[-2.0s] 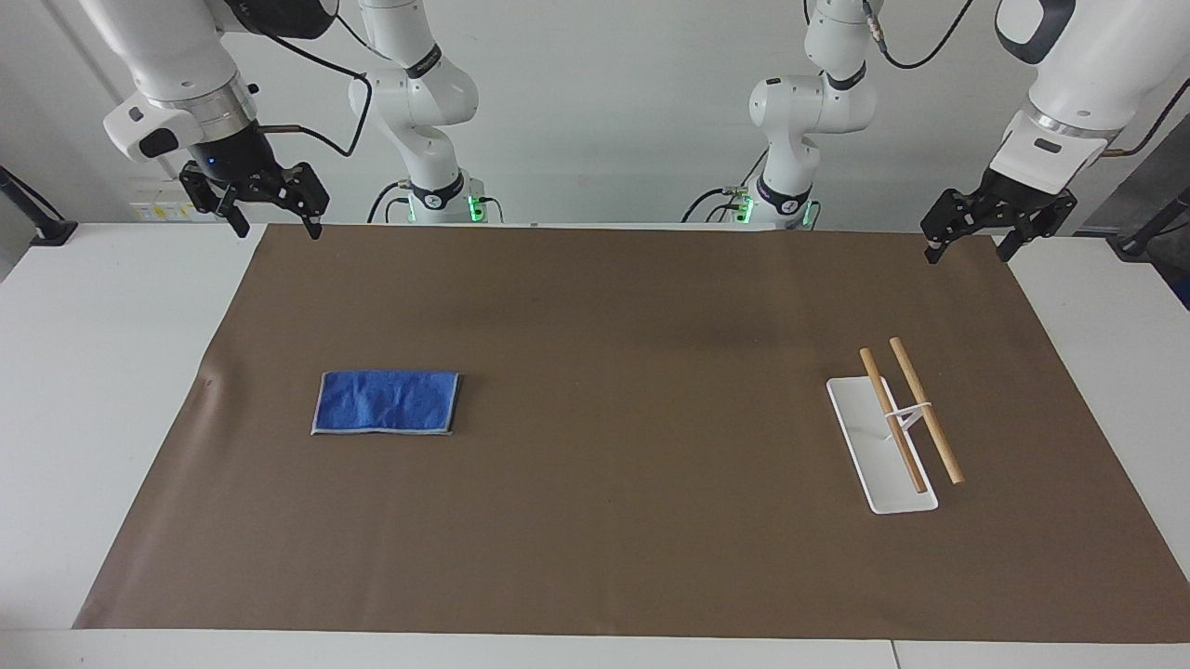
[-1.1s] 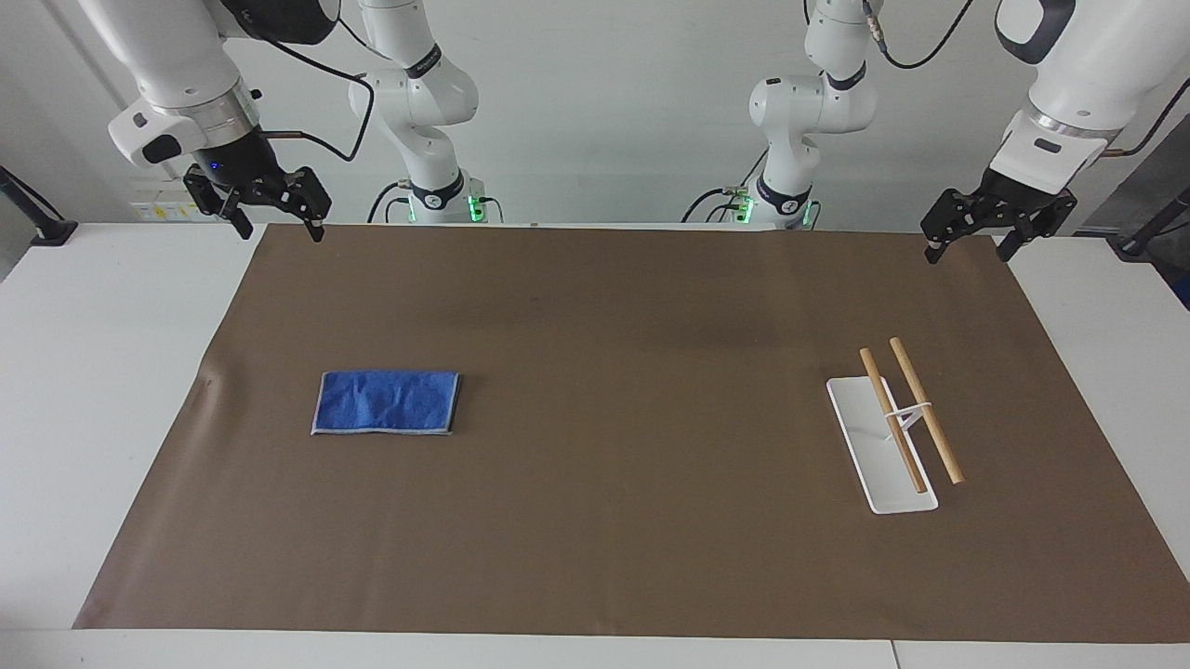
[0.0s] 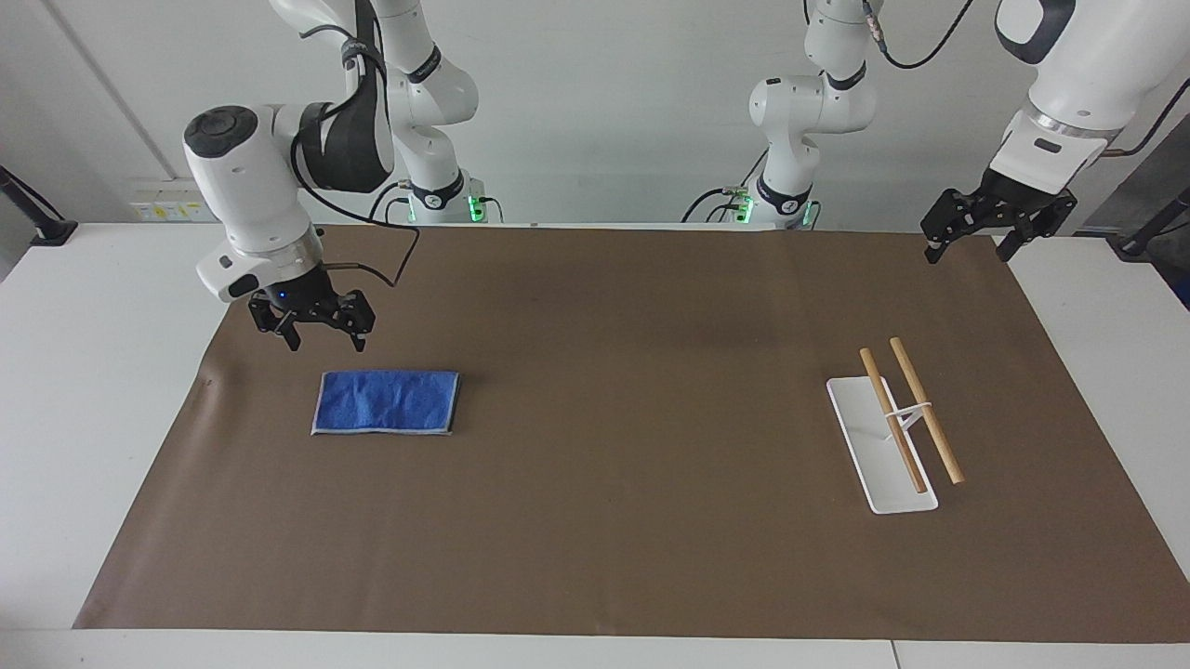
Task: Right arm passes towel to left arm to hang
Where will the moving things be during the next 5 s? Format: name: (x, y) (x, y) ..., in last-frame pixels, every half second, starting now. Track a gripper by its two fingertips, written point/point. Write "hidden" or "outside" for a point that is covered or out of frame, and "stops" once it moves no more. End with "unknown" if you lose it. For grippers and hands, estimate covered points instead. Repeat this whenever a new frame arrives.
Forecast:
blue towel: (385, 403) (385, 403) (385, 403) (386, 403) (391, 404) (404, 409) (443, 408) (494, 399) (586, 374) (670, 346) (707, 323)
robot's left gripper: (935, 258)/(1002, 255) (935, 258)/(1002, 255) (935, 258)/(1002, 255) (935, 258)/(1002, 255) (935, 258)/(1002, 255) (935, 258)/(1002, 255) (935, 258)/(1002, 255) (929, 258)/(996, 256) (906, 277)/(958, 258) (861, 302)/(893, 277) (815, 328)/(813, 298)
robot's right gripper: (297, 345)/(357, 346) (325, 386)/(380, 385) (335, 392)/(386, 389) (341, 399)/(390, 394) (356, 401)/(376, 399) (382, 398)/(384, 398) (413, 387)/(414, 386) (486, 375)/(488, 374) (580, 357)/(581, 357) (667, 329)/(667, 330) (696, 312)/(696, 312)

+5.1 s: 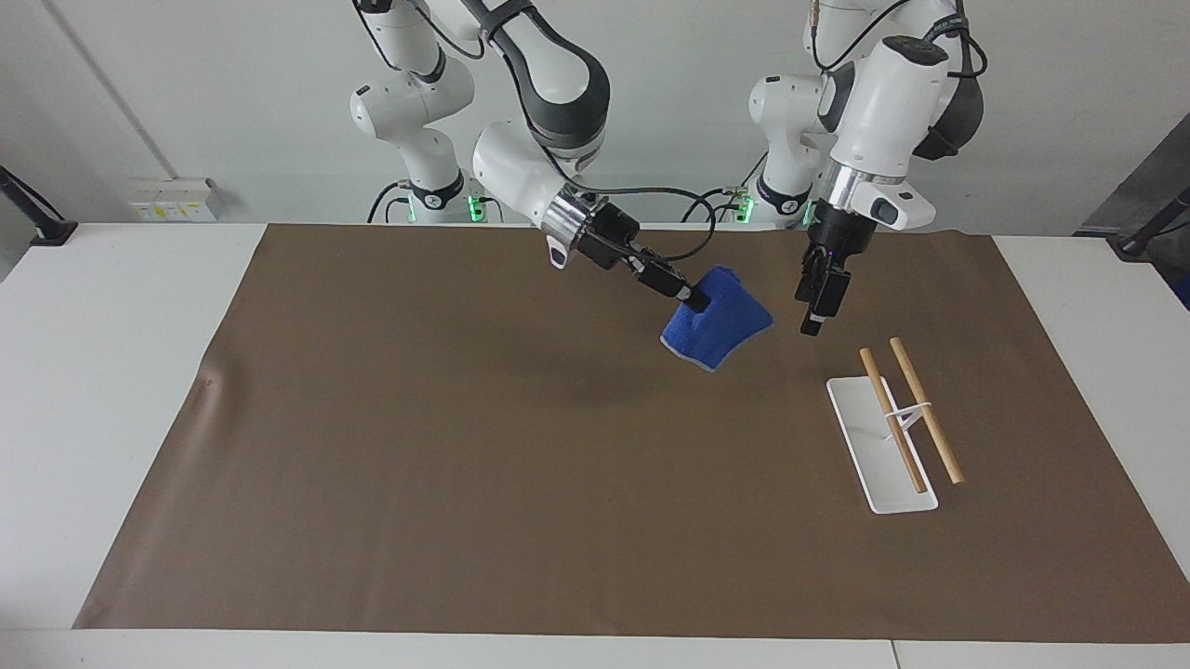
blue towel: (716, 318) (719, 316) (720, 312) (718, 318) (719, 337) (736, 356) (779, 362) (828, 366) (876, 367) (898, 359) (907, 362)
robot's left gripper: (810, 332)/(804, 301) (782, 332)/(770, 303) (764, 330)/(754, 311) (762, 328)/(760, 322) (762, 327)/(762, 326) (773, 330)/(774, 330) (805, 338)/(805, 338) (872, 349)/(872, 348) (915, 347)/(915, 346) (959, 330)/(959, 330) (972, 338)/(973, 337)
robot's right gripper: (704, 307)/(704, 307) (707, 305)/(707, 305) (716, 298)/(716, 299) (710, 304)/(710, 304) (697, 315)/(697, 315) (660, 338)/(667, 335) (572, 387)/(613, 370) (454, 418)/(510, 398) (350, 401)/(414, 385) (308, 333)/(376, 333) (278, 262)/(344, 271)

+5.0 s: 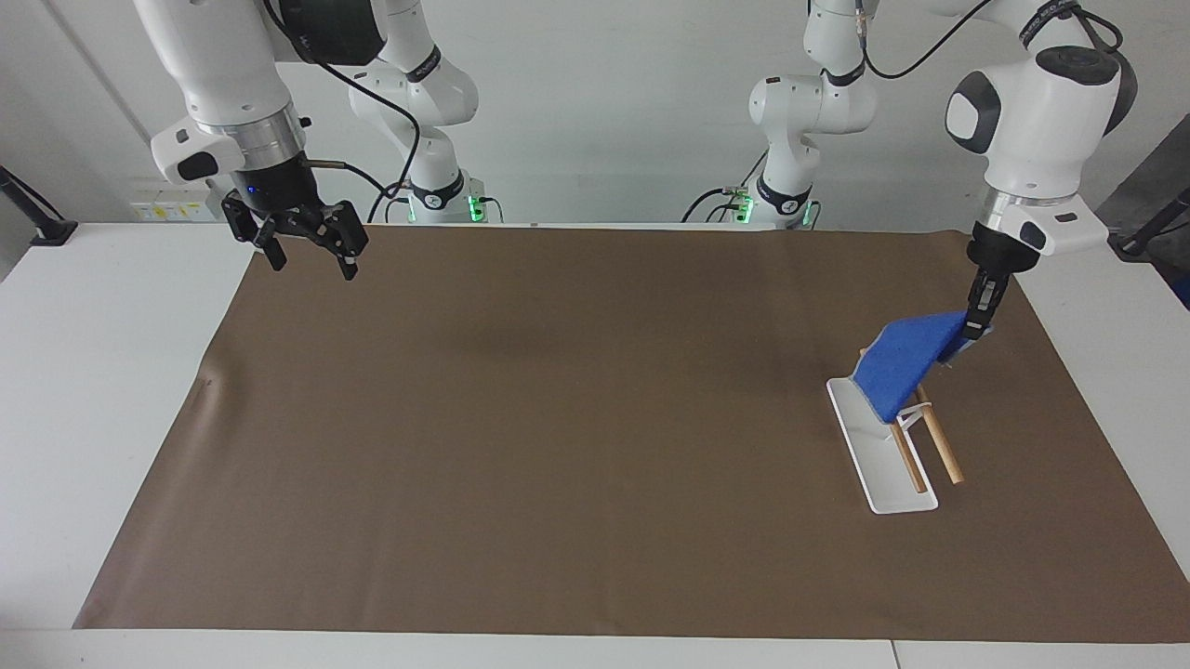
blue towel: (907, 361) (902, 380) (904, 390) (907, 398) stops
robot's left gripper: (973, 337)/(973, 336) (967, 367)/(967, 366) (987, 386)/(987, 385) (999, 408)/(999, 407) (987, 430)/(987, 430) (988, 437)/(991, 430) (991, 443)/(1008, 411) (1028, 438)/(1038, 405) (1008, 415)/(1035, 387) (959, 375)/(999, 354) (936, 327)/(981, 311)
robot's right gripper: (282, 266)/(348, 275) (253, 234)/(317, 246) (236, 236)/(301, 244) (240, 239)/(304, 247) (253, 239)/(318, 245) stops

